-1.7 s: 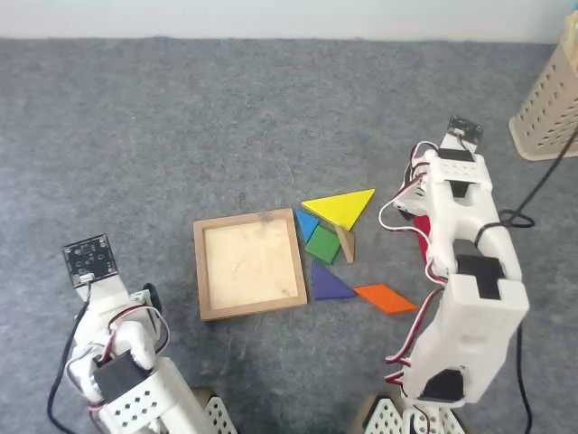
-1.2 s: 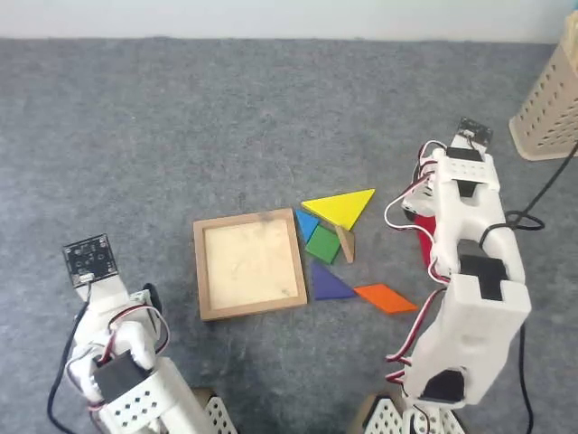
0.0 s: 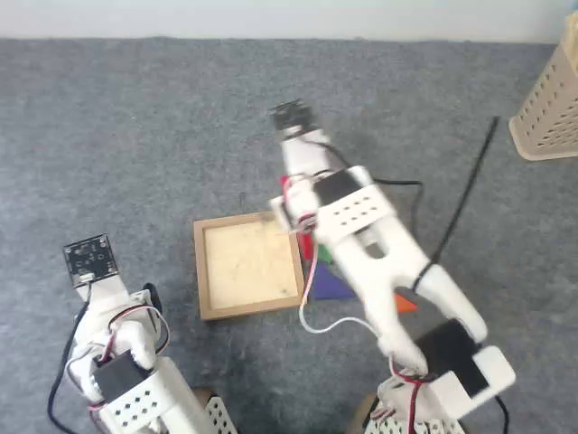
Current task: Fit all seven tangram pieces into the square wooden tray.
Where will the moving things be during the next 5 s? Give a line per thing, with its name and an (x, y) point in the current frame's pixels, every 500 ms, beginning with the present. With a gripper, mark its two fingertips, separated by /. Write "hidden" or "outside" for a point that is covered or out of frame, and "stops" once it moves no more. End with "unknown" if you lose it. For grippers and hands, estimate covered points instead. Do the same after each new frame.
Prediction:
square wooden tray: (250, 264) (250, 264) (250, 264) (250, 264) (250, 264) (250, 264) (250, 264) (250, 265) (250, 265) (247, 264) (264, 262)
large red triangle: (311, 221) (304, 231) (296, 241) (288, 251) (275, 259) (257, 269) (226, 269) (224, 270) (224, 270) (216, 267) (233, 264)
right gripper: (296, 225)/(332, 213) (289, 230)/(325, 219) (283, 235)/(318, 224) (278, 239)/(313, 228) (281, 243)/(313, 231) (261, 268)/(289, 250) (231, 271)/(256, 250) (238, 269)/(263, 247) (264, 290)/(284, 267) (243, 288)/(263, 263) (272, 276)/(294, 256)

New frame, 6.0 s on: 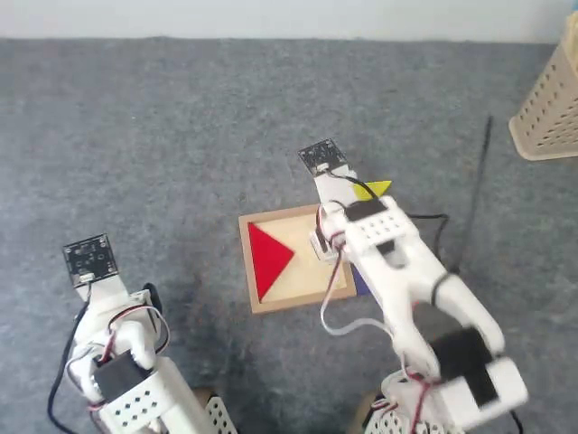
large yellow triangle: (357, 195) (357, 195) (357, 196) (358, 196) (361, 195) (392, 207) (402, 215) (406, 219) (406, 219) (411, 225) (420, 236)
right gripper: (330, 252)/(356, 241) (359, 229)/(384, 216) (362, 216)/(378, 192) (363, 215)/(365, 184) (362, 209)/(365, 181) (380, 207)/(402, 188) (402, 212)/(421, 188) (410, 229)/(421, 198) (408, 237)/(414, 205) (406, 237)/(418, 212) (402, 239)/(428, 221)

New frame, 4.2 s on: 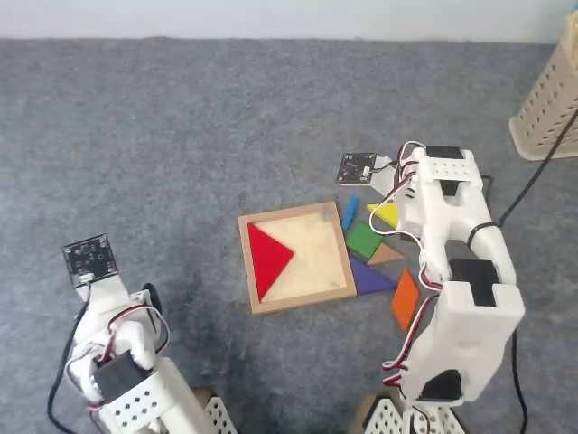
large yellow triangle: (406, 219) (415, 230) (422, 239) (423, 240) (423, 240) hidden hidden hidden hidden hidden hidden
green square: (364, 241) (364, 241) (364, 241) (364, 241) (364, 241) (363, 239) (360, 234) (359, 230) (359, 230) hidden hidden
right gripper: (407, 236)/(413, 206) (404, 238)/(422, 215) (403, 232)/(432, 218) (411, 219)/(440, 210) (413, 246)/(440, 225) (408, 261)/(434, 233) (404, 254)/(432, 230) (400, 233)/(429, 209) (343, 234)/(362, 204) (302, 246)/(310, 211) (294, 251)/(298, 215)

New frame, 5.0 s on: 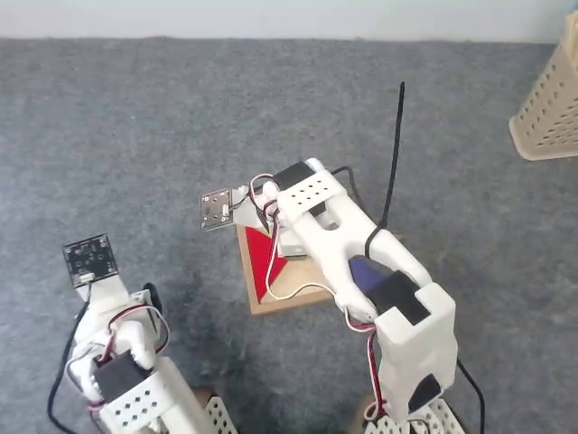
orange parallelogram: hidden hidden (406, 301) (406, 301) (406, 301) (406, 301) (406, 301) (406, 301) (406, 301) (407, 302) (423, 259)
right gripper: (294, 251)/(298, 215) (300, 246)/(309, 208) (311, 236)/(331, 209) (312, 242)/(340, 226) (305, 254)/(331, 236) (333, 243)/(361, 231) (369, 268)/(399, 257) (390, 288)/(422, 280) (388, 300)/(422, 293) (390, 300)/(421, 294) (408, 257)/(437, 253)

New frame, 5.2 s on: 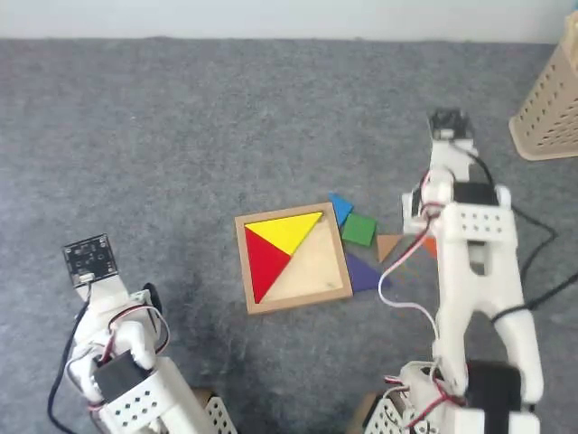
orange parallelogram: (433, 231) (416, 223) (416, 225) (416, 225) (418, 226) (421, 228) (424, 230) (420, 227) (420, 226) (422, 225) (431, 224)
right gripper: (418, 228)/(447, 225) (402, 218)/(431, 215) (402, 220)/(432, 217) (397, 227)/(429, 222) (396, 231)/(429, 225) (402, 231)/(433, 225) (408, 231)/(437, 226) (404, 228)/(433, 224) (403, 223)/(433, 219) (395, 223)/(428, 217) (410, 222)/(439, 218)

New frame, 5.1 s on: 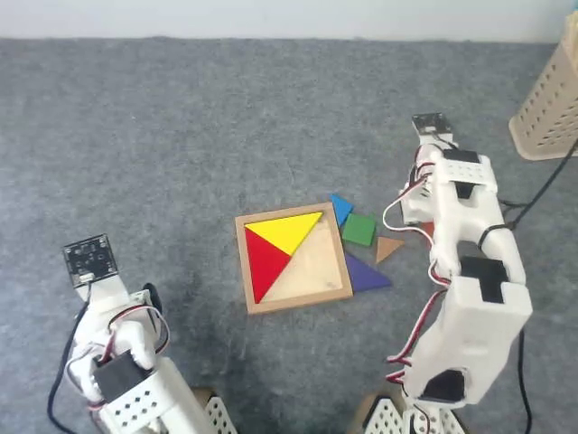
orange parallelogram: (433, 224) (437, 223) (445, 222) (445, 224) (443, 224) (386, 226) (326, 244) (322, 245) (322, 241) stops
right gripper: (414, 222)/(443, 218) (424, 217)/(451, 214) (435, 216)/(460, 212) (428, 228)/(456, 218) (428, 228)/(455, 218) (372, 231)/(397, 220) (312, 249)/(337, 236) (308, 247)/(334, 235) (305, 238)/(334, 227) (315, 243)/(342, 234) (321, 247)/(347, 238)

